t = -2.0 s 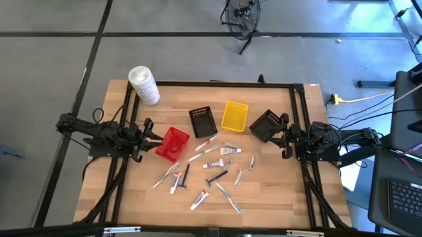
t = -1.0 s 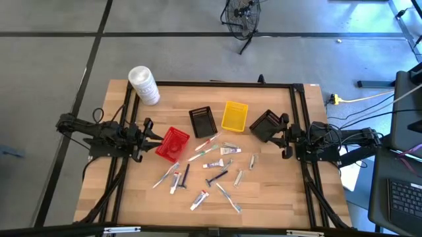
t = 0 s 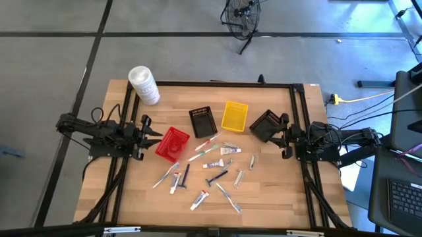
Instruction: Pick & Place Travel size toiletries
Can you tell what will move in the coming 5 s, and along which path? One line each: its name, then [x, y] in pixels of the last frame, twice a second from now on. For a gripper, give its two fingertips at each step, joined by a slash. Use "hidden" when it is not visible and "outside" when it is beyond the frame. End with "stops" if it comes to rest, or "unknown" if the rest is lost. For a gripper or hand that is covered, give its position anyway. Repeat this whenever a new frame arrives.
robot's left gripper: [163, 136]/[162, 140] [163, 133]/[163, 137] [161, 119]/[162, 122] [161, 119]/[161, 123] [161, 120]/[162, 124] [162, 118]/[163, 124] [171, 118]/[172, 124] [186, 128]/[188, 134] [184, 152]/[185, 157] [165, 166]/[168, 171] [164, 176]/[168, 180]
robot's right gripper: [265, 138]/[265, 132] [266, 140]/[265, 134] [267, 128]/[268, 122] [282, 102]/[287, 99] [276, 106]/[280, 102] [277, 106]/[281, 101] [267, 113]/[269, 107] [248, 128]/[249, 122] [244, 132]/[245, 126] [243, 130]/[243, 123] [244, 115]/[246, 109]

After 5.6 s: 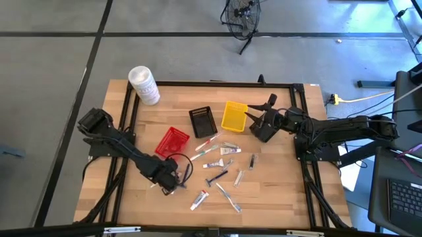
blue and white toothbrush: [165, 176] hidden hidden [170, 149] stops
robot's left gripper: [164, 176]/[165, 178] [174, 176]/[174, 177] [174, 153]/[174, 154] [169, 146]/[169, 146] [166, 145]/[167, 146] [165, 142]/[167, 145] [174, 159]/[177, 162] [167, 177]/[170, 180] [170, 183]/[173, 186] [165, 189]/[167, 192] [166, 188]/[169, 192]

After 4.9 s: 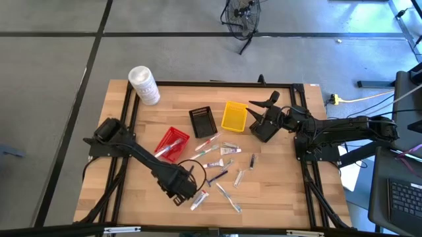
robot's left gripper: [167, 188]/[170, 191] [168, 185]/[171, 189] [169, 186]/[173, 191] [168, 189]/[172, 194] [168, 188]/[172, 192] [169, 188]/[171, 190] [173, 173]/[175, 175] [193, 130]/[194, 133] [193, 118]/[194, 121] [192, 115]/[194, 119] [199, 124]/[201, 128]

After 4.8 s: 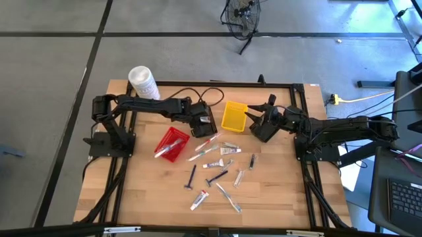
robot's left gripper: [197, 116]/[199, 120] [201, 133]/[202, 138] [201, 144]/[202, 149] [201, 143]/[202, 147] [201, 138]/[202, 142] [201, 140]/[202, 145] [201, 142]/[201, 147] [200, 142]/[200, 147] [200, 142]/[200, 147] [199, 142]/[199, 147] [190, 131]/[191, 136]
robot's right gripper: [245, 112]/[247, 106] [243, 117]/[245, 111] [239, 127]/[240, 121] [248, 161]/[245, 155] [254, 168]/[250, 161] [251, 167]/[247, 161] [242, 163]/[241, 161] [230, 119]/[230, 118] [232, 114]/[233, 111] [222, 120]/[222, 115] [219, 142]/[218, 138]

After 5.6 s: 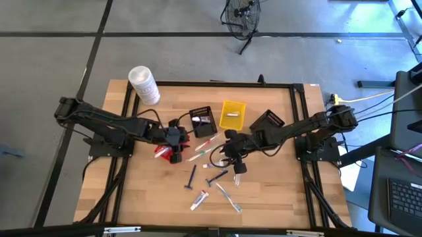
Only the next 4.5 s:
robot's right gripper: [222, 160]/[220, 153] [225, 163]/[222, 156] [225, 174]/[223, 169] [222, 177]/[220, 172] [221, 177]/[219, 173] [221, 172]/[220, 172] [236, 145]/[235, 144] [266, 125]/[266, 124] [270, 124]/[270, 123] [265, 125]/[264, 123]

